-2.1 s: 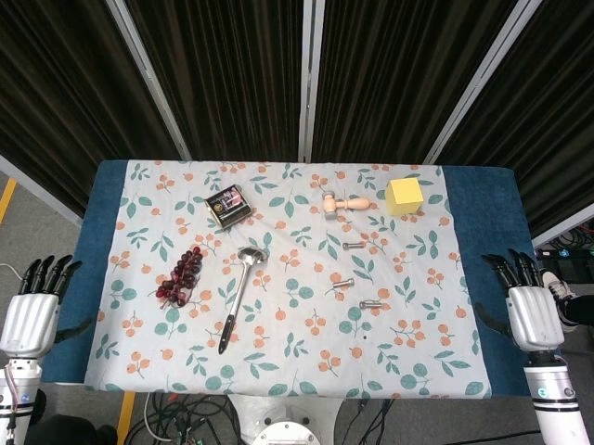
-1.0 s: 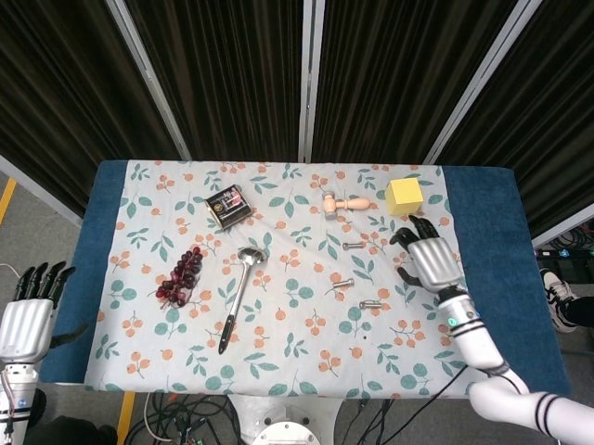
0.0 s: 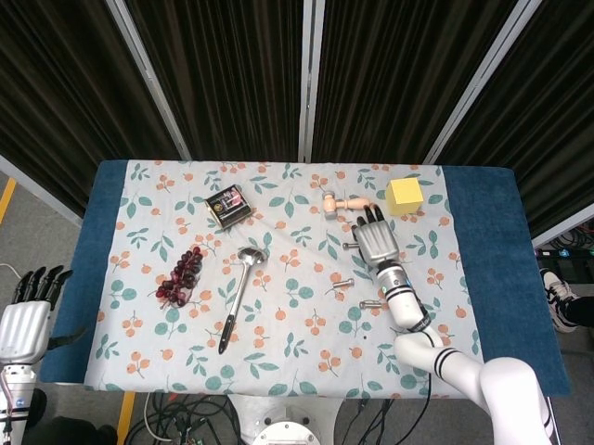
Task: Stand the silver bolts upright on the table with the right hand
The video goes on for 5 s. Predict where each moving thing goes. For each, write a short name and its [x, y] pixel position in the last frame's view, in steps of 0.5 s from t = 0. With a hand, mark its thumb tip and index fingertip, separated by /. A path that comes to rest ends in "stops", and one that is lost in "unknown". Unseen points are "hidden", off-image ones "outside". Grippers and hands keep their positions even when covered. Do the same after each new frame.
silver bolt: [354, 246] [351, 246] [345, 242] hidden hidden hidden [339, 239] stops
silver bolt: [343, 284] [343, 284] [343, 284] [343, 284] [343, 284] [343, 284] [343, 284] hidden hidden [324, 285] [317, 285]
right robot hand: [360, 251]/[355, 239] [357, 250]/[352, 239] [348, 247]/[341, 235] [338, 246]/[331, 233] [338, 248]/[331, 235] [336, 267]/[325, 245] [340, 287]/[329, 272] [336, 288]/[326, 275] [333, 289]/[325, 277] [321, 291]/[315, 286] [316, 290]/[311, 284]

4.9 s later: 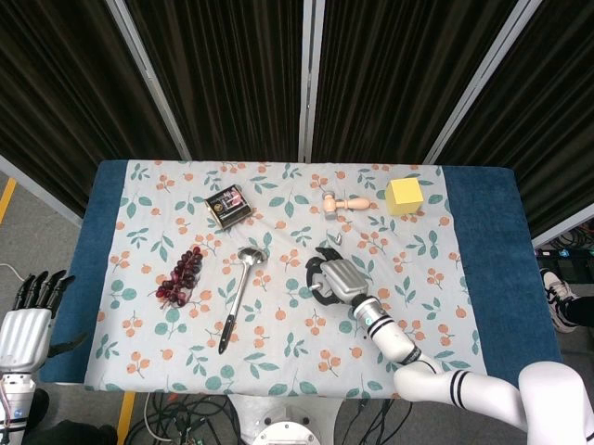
silver bolt: hidden hidden hidden hidden [370, 305] [370, 305] [370, 305] [373, 308] [378, 286] [364, 283] hidden
right robot hand: [315, 291]/[310, 286] [318, 285]/[314, 280] [320, 282]/[315, 277] [335, 285]/[329, 277] [371, 296]/[364, 283] [384, 306]/[377, 294] [381, 309]/[376, 300] [381, 309]/[376, 301] [383, 289]/[378, 279] [368, 285]/[358, 273] [364, 285]/[354, 274]

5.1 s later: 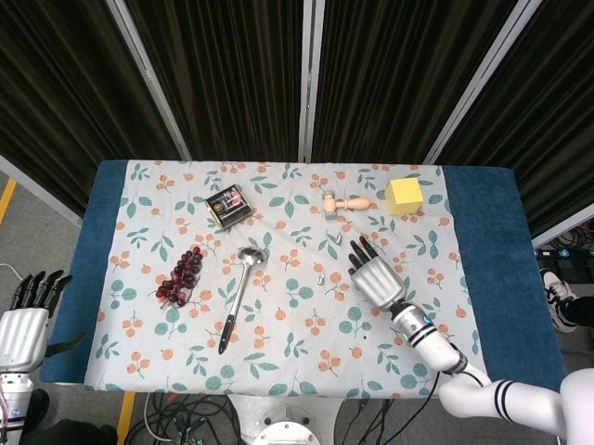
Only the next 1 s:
right robot hand: [363, 286]/[353, 274] [364, 286]/[354, 274] [397, 276]/[381, 248]

